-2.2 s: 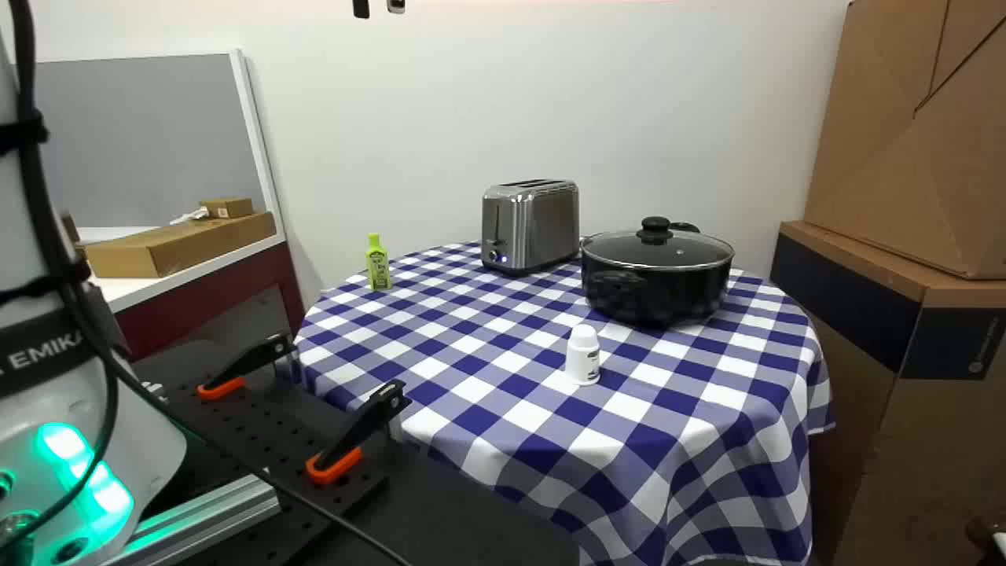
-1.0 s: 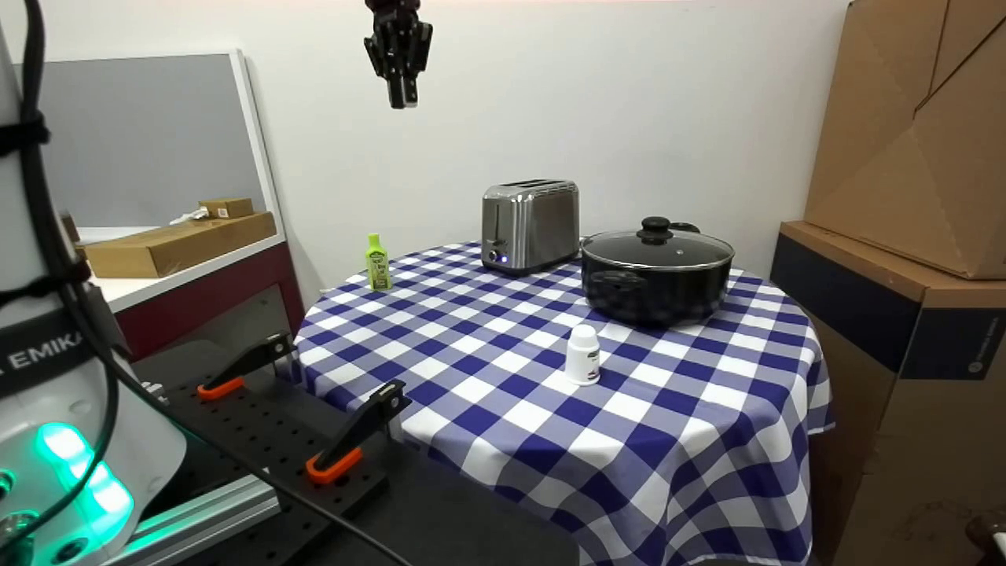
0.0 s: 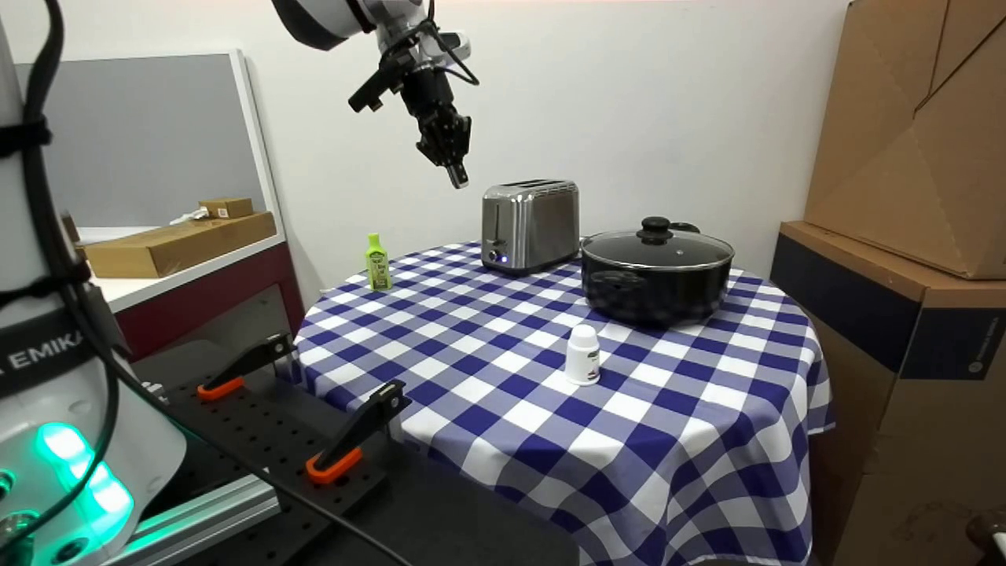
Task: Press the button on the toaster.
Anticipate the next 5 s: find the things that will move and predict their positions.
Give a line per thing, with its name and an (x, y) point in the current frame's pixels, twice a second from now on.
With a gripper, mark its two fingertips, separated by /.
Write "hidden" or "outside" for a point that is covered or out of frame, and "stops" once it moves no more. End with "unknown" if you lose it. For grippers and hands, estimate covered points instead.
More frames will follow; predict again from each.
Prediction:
gripper: (465, 186)/(465, 187) (479, 206)/(479, 206) (494, 237)/(493, 237) (494, 254)/(494, 254) (495, 258)/(494, 258) (494, 264)/(494, 264) (496, 259)/(496, 259) (498, 265)/(497, 266) (501, 267)/(500, 267) stops

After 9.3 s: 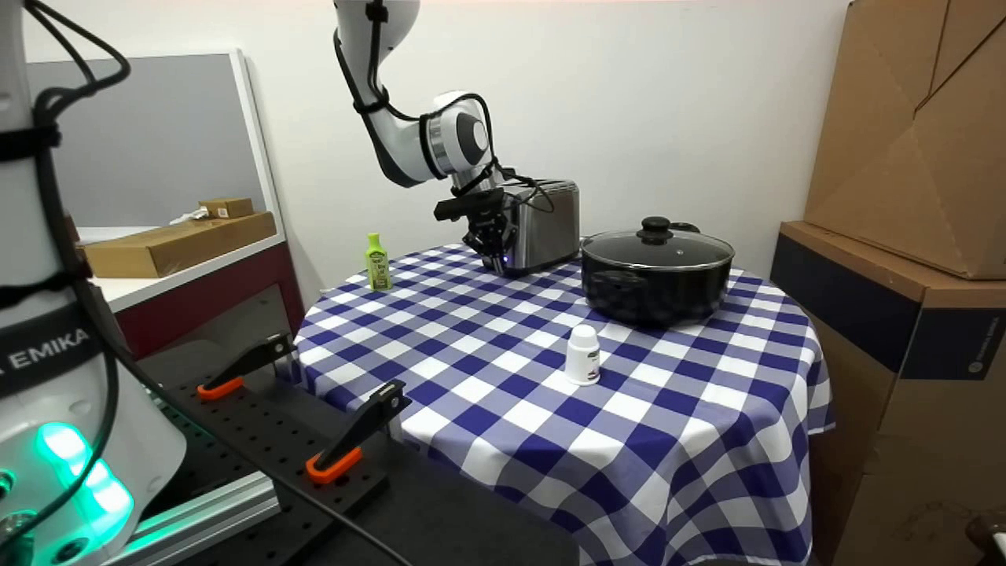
gripper: (503, 270)/(502, 271) (503, 266)/(503, 266) (505, 265)/(504, 265) (500, 267)/(500, 267) (499, 267)/(498, 267) (501, 266)/(501, 266) (502, 264)/(501, 264) (503, 260)/(503, 260) (488, 267)/(487, 267) (477, 245)/(476, 245) (436, 209)/(436, 209)

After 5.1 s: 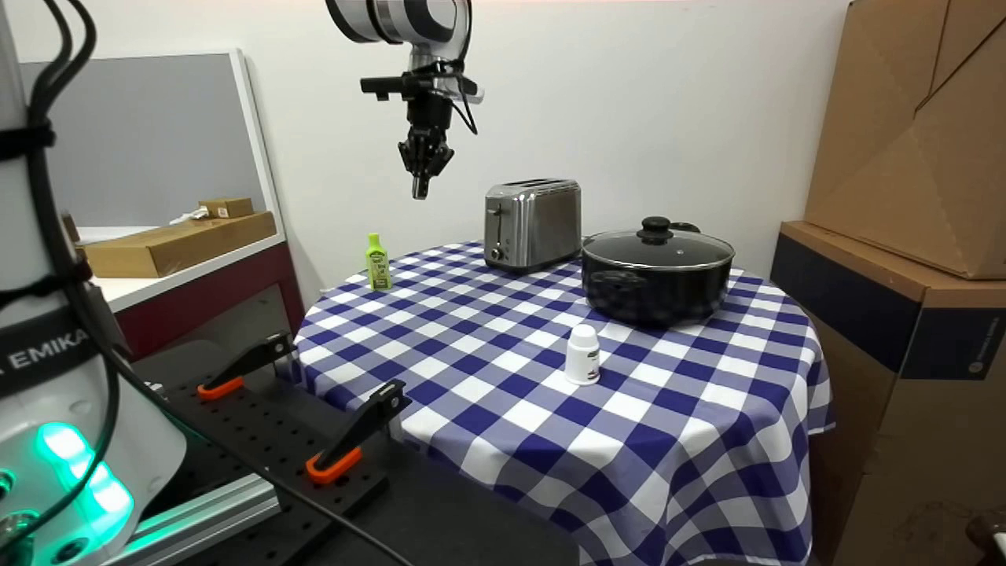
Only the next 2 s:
gripper: (423, 201)/(423, 201) (398, 160)/(398, 160) (393, 112)/(386, 114) (358, 105)/(336, 106) (330, 65)/(309, 75)

